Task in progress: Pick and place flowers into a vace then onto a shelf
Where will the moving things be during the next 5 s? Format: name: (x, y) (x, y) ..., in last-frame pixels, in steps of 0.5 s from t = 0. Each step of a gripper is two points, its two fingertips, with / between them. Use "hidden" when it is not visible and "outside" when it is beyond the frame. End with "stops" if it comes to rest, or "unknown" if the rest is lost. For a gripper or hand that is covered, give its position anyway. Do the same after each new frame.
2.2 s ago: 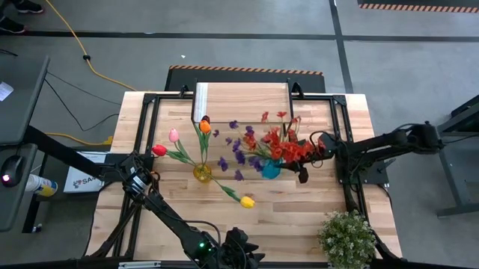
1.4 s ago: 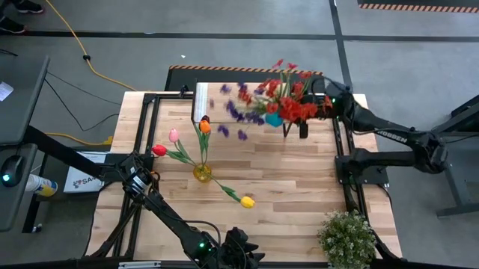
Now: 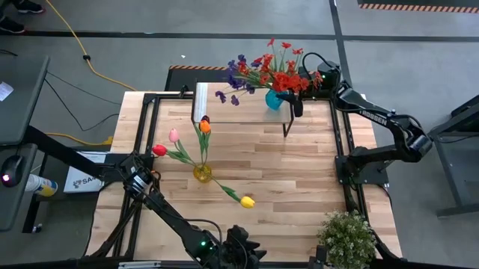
robot's right gripper: (276, 94)/(277, 87) (276, 94)/(277, 87) (274, 97)/(274, 89) (275, 95)/(276, 88) (275, 96)/(277, 86) (275, 96)/(277, 85) (276, 95)/(278, 83) (282, 92)/(285, 80) (283, 94)/(286, 83) (285, 95)/(289, 84) (288, 94)/(292, 82)

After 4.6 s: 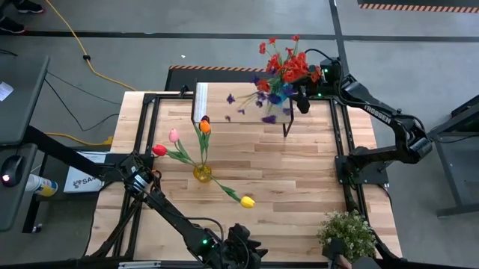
robot's left gripper: (261, 244)/(268, 252) (260, 244)/(268, 252) (260, 244)/(268, 252) (260, 245)/(268, 253) (260, 248)/(268, 255) (253, 263)/(261, 268) outside (203, 243)/(213, 246) (198, 207)/(210, 209) (206, 210)/(217, 212) (211, 211)/(225, 215)
robot's right gripper: (286, 94)/(290, 83) (289, 93)/(293, 81) (304, 79)/(312, 69) (320, 65)/(333, 56) (329, 59)/(344, 50) (336, 68)/(350, 55) (348, 99)/(350, 78) (347, 110)/(345, 90) stops

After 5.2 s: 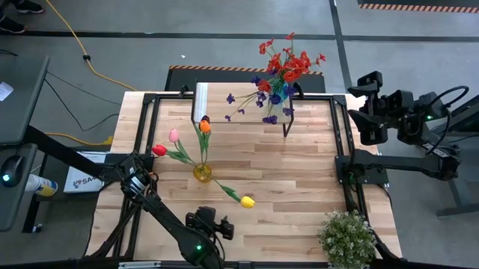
robot's left gripper: (210, 211)/(227, 215) (210, 211)/(228, 216) (213, 211)/(230, 217) (213, 213)/(230, 218) (201, 199)/(220, 205) (199, 193)/(217, 199) (196, 179)/(214, 186) (191, 174)/(209, 181) (191, 169)/(209, 175) (193, 164)/(210, 170) (196, 162)/(213, 168)
robot's right gripper: (346, 110)/(345, 89) (346, 110)/(345, 90) (346, 110)/(345, 90) (345, 111)/(344, 90) (343, 112)/(342, 91) (338, 114)/(336, 94) (336, 115)/(335, 95) (336, 115)/(335, 95) (326, 116)/(325, 96) (321, 116)/(319, 97) (322, 119)/(320, 100)

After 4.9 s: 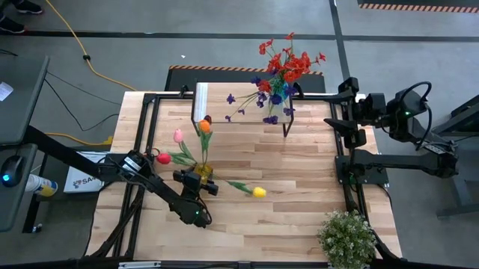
yellow vase with tulips: (202, 160) (201, 160) (200, 160) (198, 159) (201, 158) (203, 157) (204, 156) (207, 154) (202, 142) (189, 112) (179, 79)
robot's left gripper: (196, 162)/(213, 168) (197, 162)/(214, 169) (198, 162)/(215, 169) (196, 163)/(213, 169) (199, 162)/(213, 166) (201, 159)/(212, 162) (201, 160)/(212, 162) (205, 157)/(216, 161) (208, 145)/(220, 150) (202, 117)/(216, 121) (190, 85)/(205, 86)

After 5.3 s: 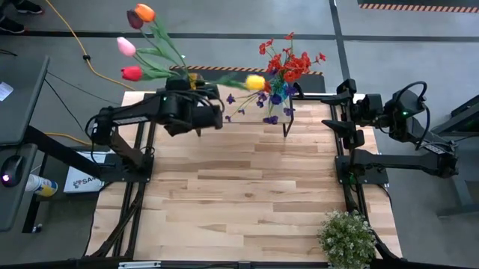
yellow vase with tulips: (173, 59) (175, 49) (187, 46) (196, 47) (198, 49) (202, 54) (206, 60) (210, 65) (212, 67) (214, 70) (216, 72)
robot's left gripper: (186, 75)/(200, 74) (184, 63)/(197, 58) (198, 61)/(210, 57) (197, 61)/(209, 57) (198, 62)/(209, 58) (201, 66)/(212, 62) (202, 75)/(213, 71) (204, 80)/(215, 77) (208, 83)/(219, 80) (210, 86)/(222, 84) (210, 88)/(223, 86)
robot's right gripper: (320, 120)/(318, 101) (319, 121)/(317, 103) (317, 123)/(315, 104) (314, 126)/(312, 108) (315, 126)/(313, 108) (321, 128)/(319, 109) stops

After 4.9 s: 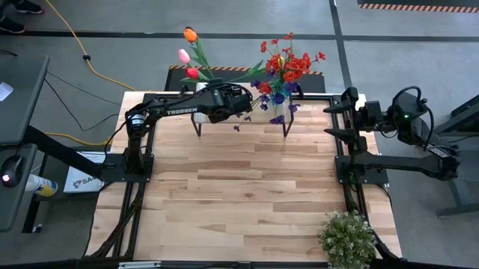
robot's left gripper: (210, 88)/(223, 85) (210, 89)/(225, 87) (208, 90)/(227, 88) (209, 93)/(228, 91) (208, 93)/(227, 91) (204, 95)/(223, 93) stops

